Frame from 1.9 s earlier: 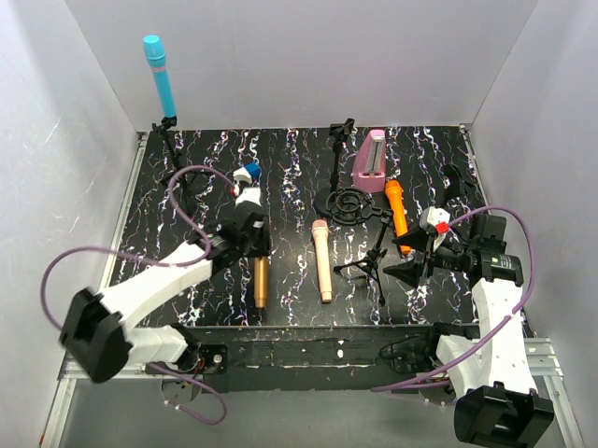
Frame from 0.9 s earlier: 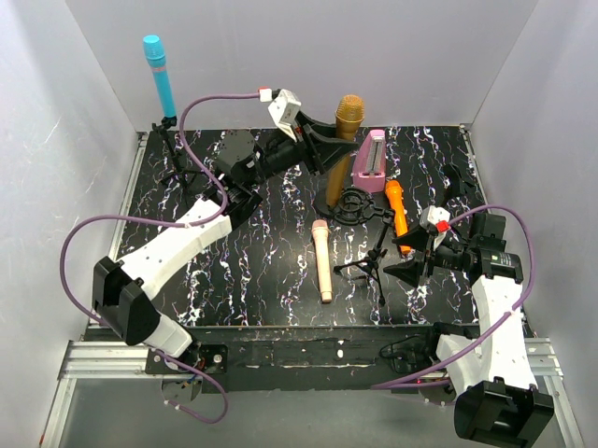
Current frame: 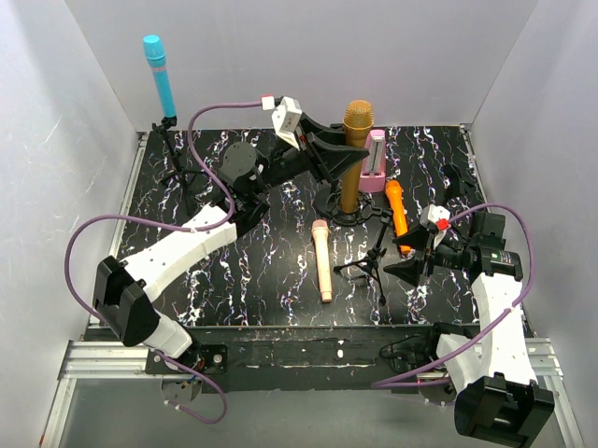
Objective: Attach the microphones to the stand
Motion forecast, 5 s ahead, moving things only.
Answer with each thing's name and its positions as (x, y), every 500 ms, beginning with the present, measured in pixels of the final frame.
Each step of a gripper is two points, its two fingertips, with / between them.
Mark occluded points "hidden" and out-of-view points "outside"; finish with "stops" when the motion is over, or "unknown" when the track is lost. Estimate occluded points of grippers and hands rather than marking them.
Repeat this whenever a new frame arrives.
gold microphone: (353, 155) (348, 169) (347, 191) (349, 212) stops
robot's left gripper: (362, 139)/(367, 148) (357, 155)/(363, 164) (346, 168)/(357, 185) (318, 169)/(339, 193) (332, 223)/(350, 248) (363, 261)/(381, 287) (372, 248)/(388, 264) (383, 239)/(394, 247) (389, 228)/(399, 234) (396, 225)/(397, 225) (393, 222)/(395, 223)
robot's right gripper: (383, 266)/(392, 241) (383, 266)/(392, 241) (383, 266)/(392, 241) (384, 266)/(392, 241) (385, 265)/(393, 239) (388, 258)/(399, 234) (391, 253)/(405, 230) stops

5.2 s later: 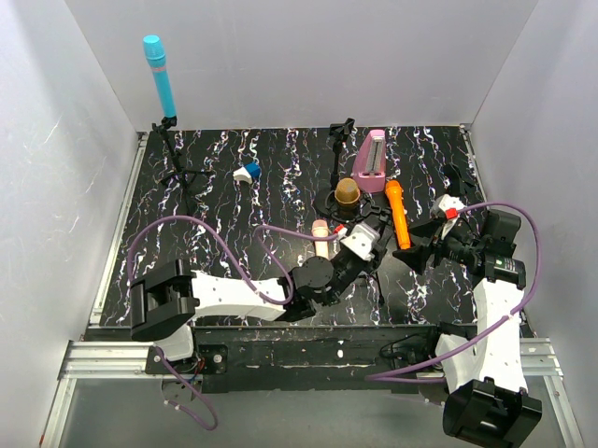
gold microphone: (348, 210) (349, 211) (349, 210) (354, 201) (311, 187) (228, 175) (183, 171) (159, 170) (140, 174) (136, 184) (136, 184)
black tripod stand with ring mount: (363, 241) (363, 241) (363, 240) (365, 234) (322, 224) (240, 214) (201, 208) (185, 205) (175, 205) stops
robot's left gripper: (382, 224)/(391, 231) (372, 226)/(391, 239) (389, 218)/(392, 220) (399, 224)/(402, 226) (369, 195)/(371, 198) (273, 187)/(276, 189) (211, 177)/(215, 178) (188, 169)/(190, 170) (180, 171)/(190, 172) (173, 173)/(193, 174) (178, 184)/(200, 184)

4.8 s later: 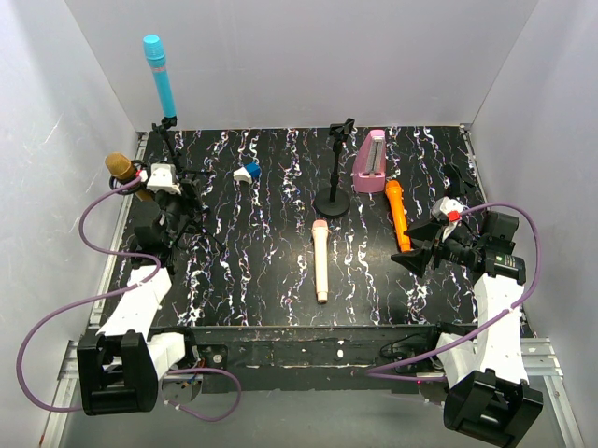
robot's left gripper: (176, 179)/(197, 180) (180, 189)/(202, 189) (182, 198)/(206, 198) (185, 206)/(214, 206) (192, 220)/(221, 215) (210, 207)/(240, 215) (234, 207)/(259, 218) (273, 214)/(292, 220) (313, 186)/(331, 203) (337, 154)/(353, 172) (350, 154)/(352, 156)
robot's right gripper: (391, 255)/(403, 232) (391, 255)/(403, 232) (391, 255)/(403, 232) (391, 256)/(402, 233) (391, 258)/(402, 234) (406, 229)/(419, 204) (438, 198)/(467, 187) (440, 197)/(468, 185) (420, 220)/(443, 203) (413, 225)/(433, 206) (412, 227)/(432, 207)

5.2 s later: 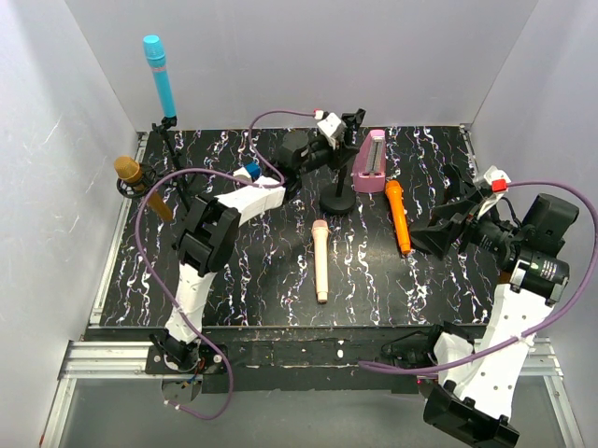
black round-base microphone stand: (342, 168) (308, 175) (273, 200) (279, 227) (286, 234) (282, 239) stops
robot's left gripper: (357, 147)/(359, 149) (322, 137)/(323, 140) (290, 192)/(291, 195) (298, 206)/(299, 209) (299, 216)/(303, 224) (265, 204)/(287, 227) (250, 238)/(270, 249) (300, 289)/(321, 313) (320, 278)/(351, 293) (306, 270)/(333, 276) (320, 271)/(329, 273)
robot's right gripper: (411, 229)/(431, 209) (410, 233)/(431, 212) (408, 237)/(426, 217) (404, 242)/(421, 222) (401, 246)/(417, 226) (396, 251)/(411, 231) (389, 268)/(401, 248) (387, 266)/(399, 247) stops

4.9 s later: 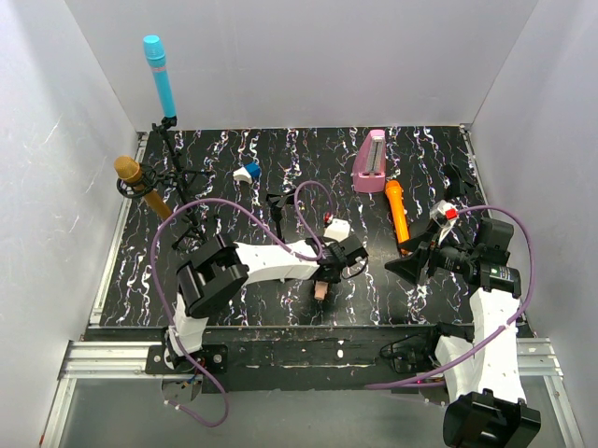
pale pink microphone: (327, 259) (351, 228) (380, 185) (390, 171) (391, 166) (389, 171) (384, 180) (385, 183) (379, 185) (379, 179) (373, 180)
robot's left gripper: (319, 271)/(326, 273) (350, 242)/(360, 245) (376, 200)/(386, 203) (392, 192)/(402, 193) (394, 187)/(403, 188) (377, 179)/(404, 182) (380, 175)/(399, 178) (389, 179)/(396, 181) (381, 176)/(388, 177) (375, 174)/(389, 176) (298, 163)/(326, 189)
robot's right gripper: (385, 263)/(398, 244) (385, 266)/(397, 247) (388, 244)/(394, 227) (381, 220)/(388, 215) (377, 212)/(378, 211) (376, 224)/(377, 220) (376, 233)/(377, 228) (376, 236)/(379, 227) (371, 221)/(373, 213) (370, 220)/(371, 215) (371, 215)/(373, 206)

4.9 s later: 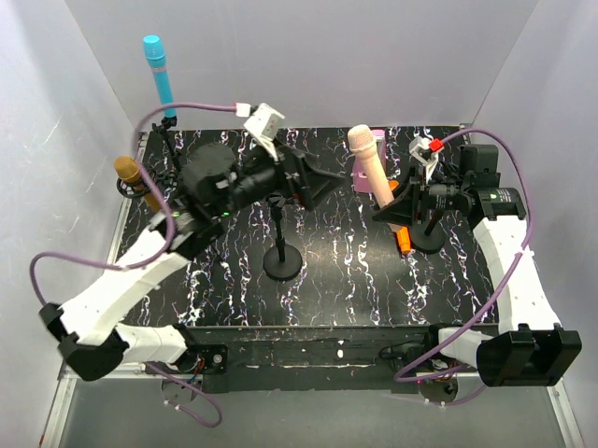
pale pink microphone: (377, 176) (358, 193) (330, 190) (333, 185) (339, 167) (339, 157) (344, 160) (346, 169) (353, 176) (360, 175) (359, 169)
robot's left gripper: (319, 160)/(346, 180) (256, 208)/(279, 246) (264, 196)/(288, 232) (279, 162)/(306, 192) (316, 155)/(336, 175) (346, 165)/(360, 184) (356, 167)/(361, 174) (345, 176)/(352, 184) (360, 188)/(366, 195) (367, 188)/(372, 195) (307, 169)/(335, 190)
robot's right gripper: (372, 215)/(374, 206) (359, 227)/(359, 215) (333, 218)/(332, 207) (332, 221)/(331, 210) (332, 208)/(330, 198) (331, 200)/(328, 193) (334, 204)/(330, 193) (353, 221)/(347, 194) (354, 179)/(349, 165) (352, 164)/(350, 158) (348, 160)/(348, 153)

